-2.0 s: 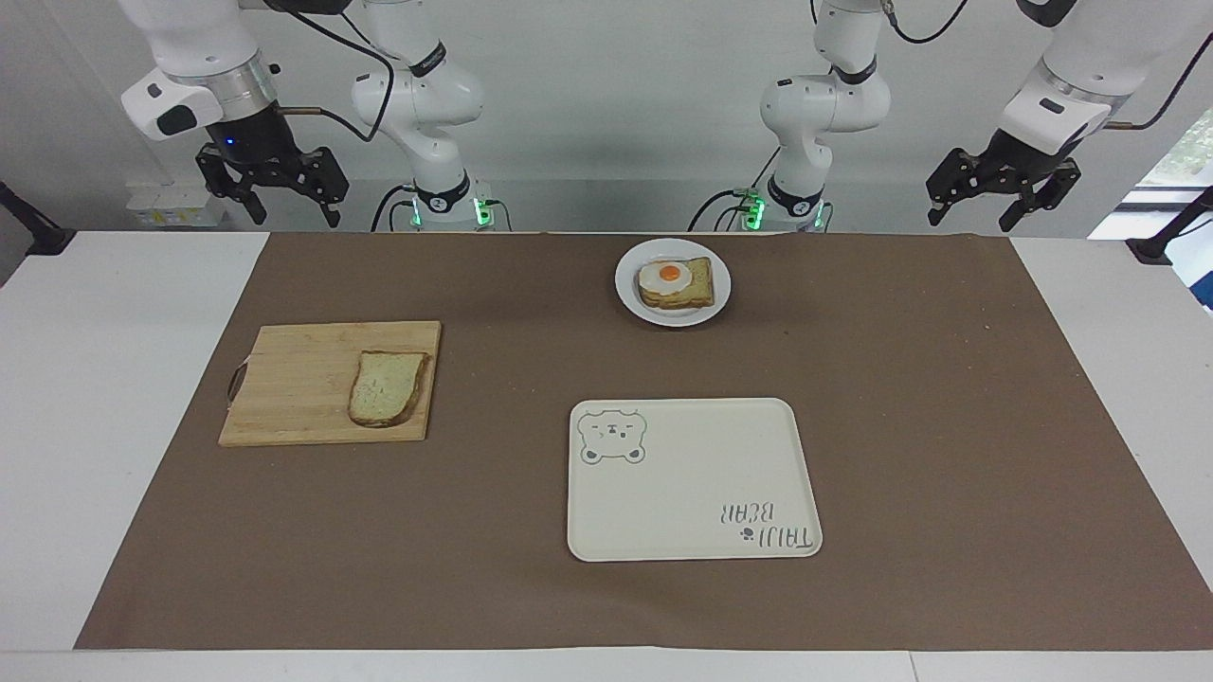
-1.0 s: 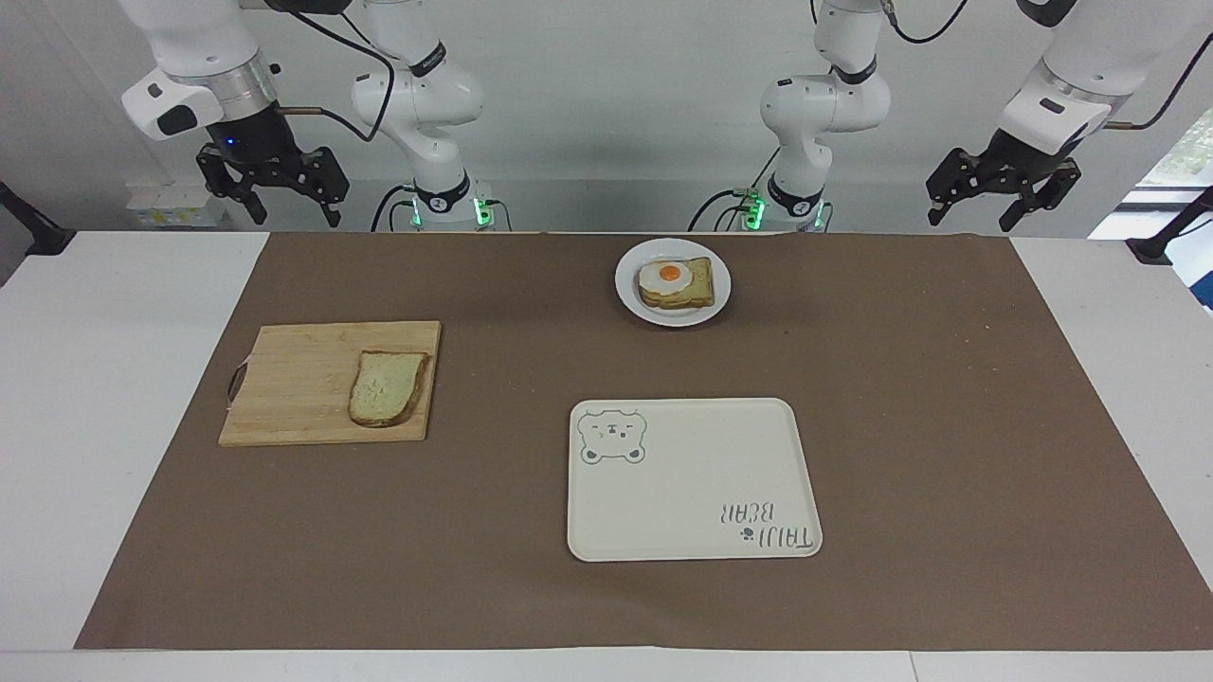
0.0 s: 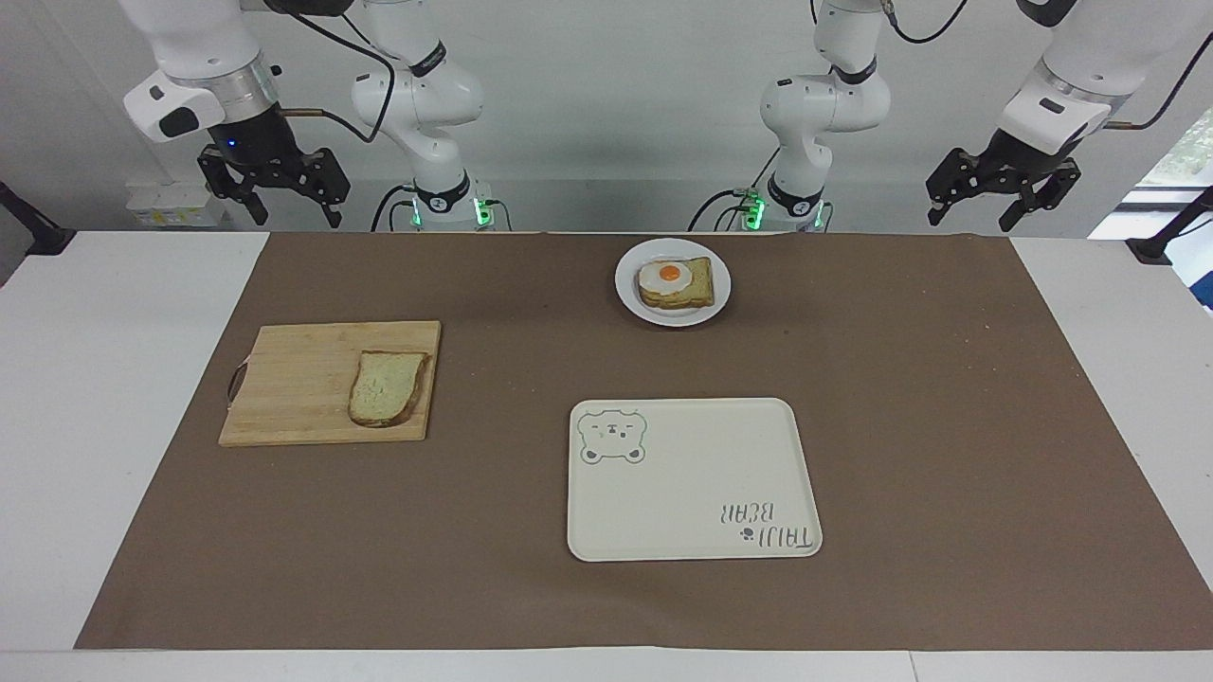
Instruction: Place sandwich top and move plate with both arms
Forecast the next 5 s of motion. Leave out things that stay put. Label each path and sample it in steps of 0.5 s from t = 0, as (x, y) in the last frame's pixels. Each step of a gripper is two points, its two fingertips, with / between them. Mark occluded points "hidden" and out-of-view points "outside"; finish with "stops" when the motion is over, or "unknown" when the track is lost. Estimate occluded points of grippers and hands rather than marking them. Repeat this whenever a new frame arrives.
left gripper: (262, 225)/(336, 229) (262, 225)/(336, 229) (262, 225)/(336, 229) (262, 225)/(337, 229) (262, 225)/(337, 229) (260, 239)/(335, 243) (268, 264)/(341, 267) (278, 329)/(349, 327) (291, 381)/(356, 377) (318, 402)/(375, 397) (336, 406)/(386, 400)

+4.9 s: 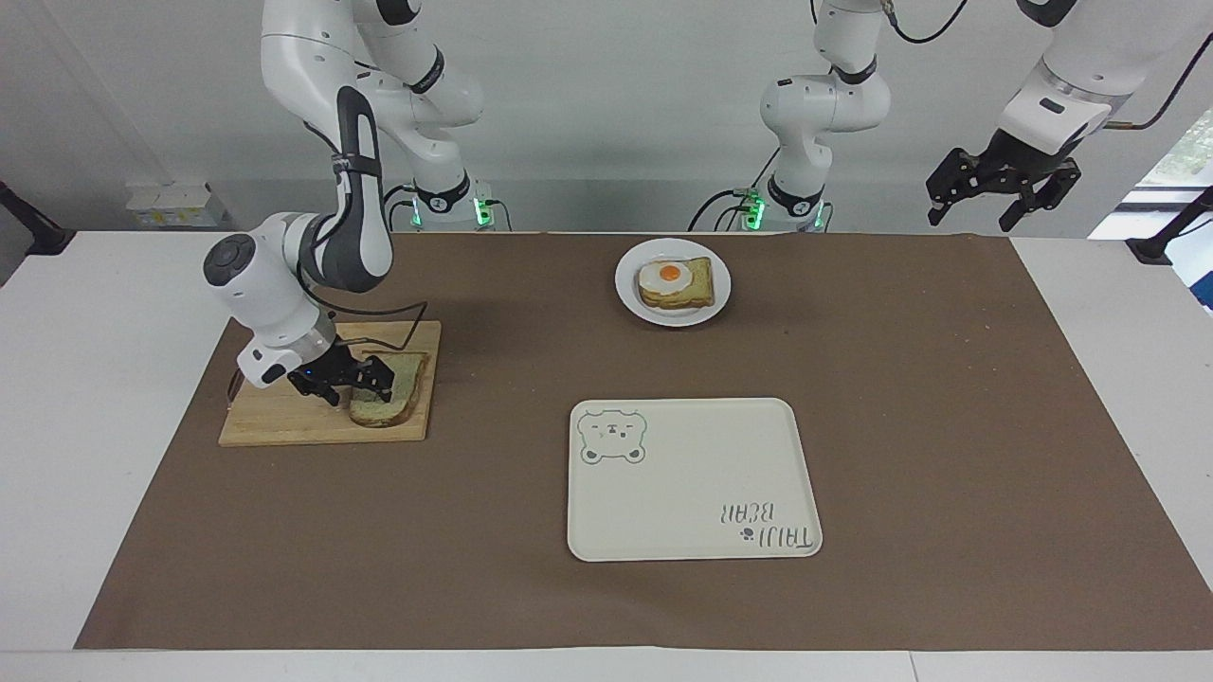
plain bread slice: (387, 388) (387, 388) (387, 390) (387, 390) (383, 394) (386, 361) (410, 336) (464, 320) (543, 299) (625, 278) (680, 269)
left gripper: (336, 405)/(387, 400) (342, 407)/(382, 402) (357, 407)/(367, 402) (358, 407)/(364, 402) (354, 407)/(360, 402) (357, 377)/(363, 370) (384, 356)/(390, 349) (444, 340)/(449, 333) (522, 318)/(529, 310) (605, 293)/(612, 286) (661, 281)/(669, 275)

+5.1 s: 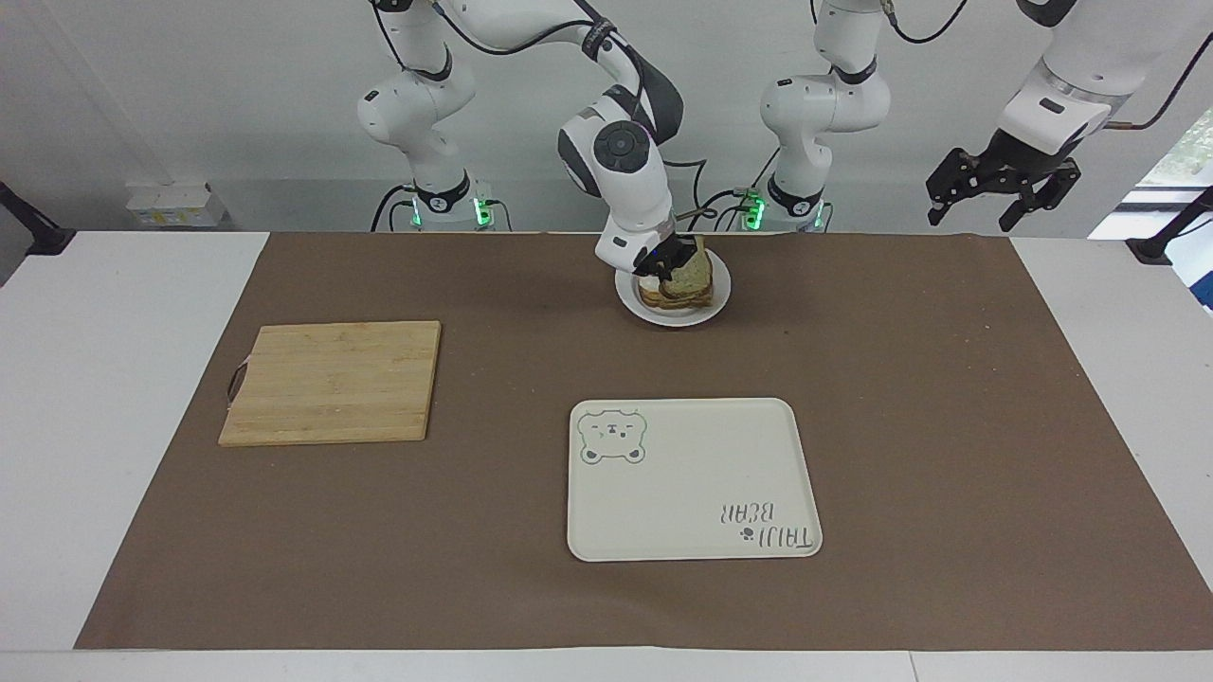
left gripper: (665, 280)/(673, 275) (665, 286)/(673, 280) (667, 290)/(675, 284) (663, 292)/(676, 285) (653, 299)/(679, 289) (609, 292)/(660, 280) (525, 285)/(588, 275) (404, 277)/(470, 269) (334, 276)/(398, 272) (277, 273)/(338, 277) (248, 271)/(316, 277)

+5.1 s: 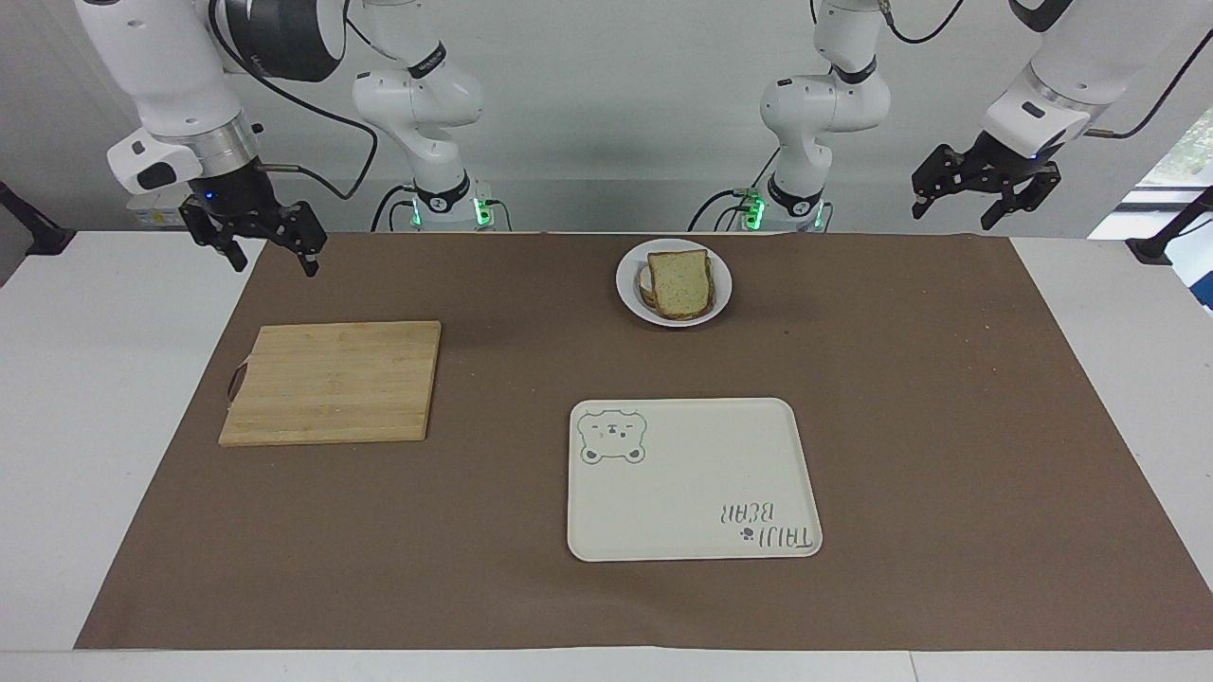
plain bread slice: (680, 282) (680, 282) (680, 282) (680, 282) (680, 282) (680, 282) (674, 279) (691, 284) (725, 308) (735, 407) (737, 468)
round white plate: (673, 282) (673, 282) (673, 282) (673, 282) (673, 282) (673, 282) (668, 281) (687, 286) (719, 310) (728, 409) (729, 468)
toast slice with fried egg: (675, 282) (675, 282) (675, 282) (675, 282) (675, 282) (675, 282) (672, 281) (690, 286) (721, 312) (730, 409) (729, 468)
left gripper: (241, 271)/(311, 277) (226, 238)/(304, 242) (241, 223)/(317, 227) (253, 213)/(329, 216) (258, 210)/(335, 212) (273, 212)/(351, 212) (267, 220)/(343, 221) stops
right gripper: (915, 218)/(986, 227) (847, 245)/(903, 262) (777, 265)/(822, 284) (737, 267)/(777, 288) (715, 271)/(740, 288) (711, 275)/(728, 288) (711, 273)/(719, 280) (733, 273)/(737, 280) (767, 295)/(772, 300) (775, 377)/(779, 383) (771, 432)/(776, 440)

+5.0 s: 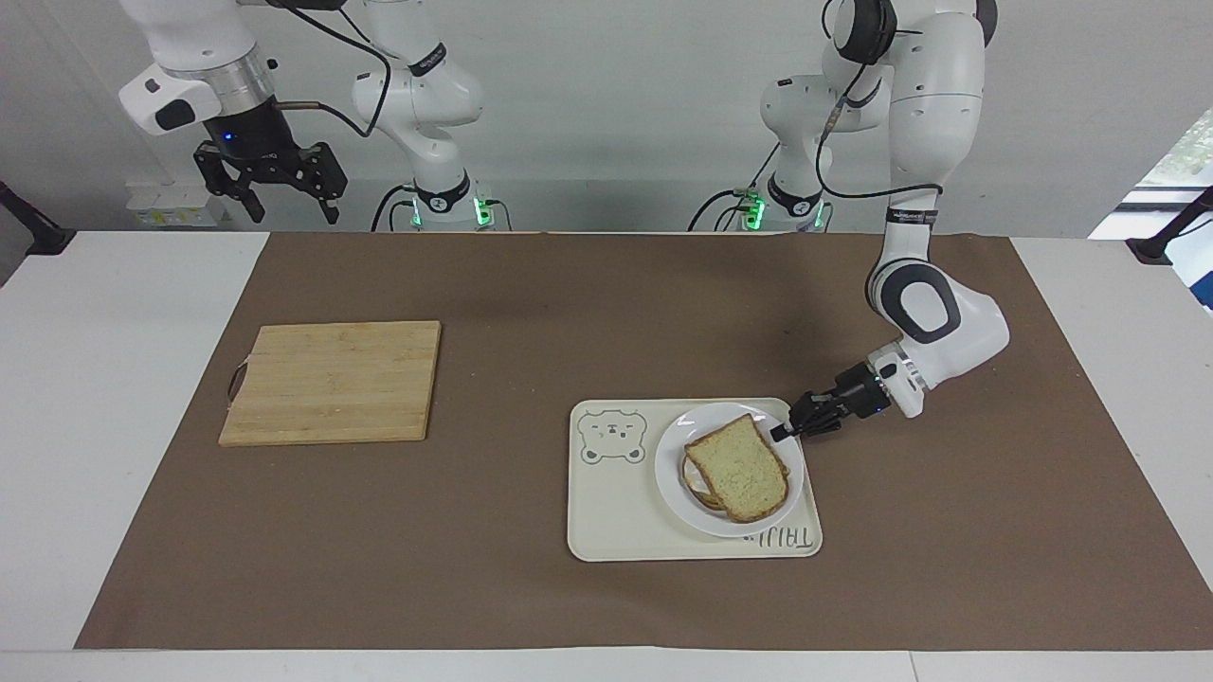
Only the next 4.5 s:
plain bread slice: (737, 468) (720, 481) stops
round white plate: (730, 468) (709, 481) (697, 487) stops
toast slice with fried egg: (730, 468) (709, 479) (699, 483) stops
right gripper: (771, 432)/(777, 439) (745, 442)/(753, 449) (738, 451)/(771, 464) (773, 444)/(817, 457) (811, 413)/(867, 427) (929, 317)/(1002, 327) (948, 217)/(1022, 228) stops

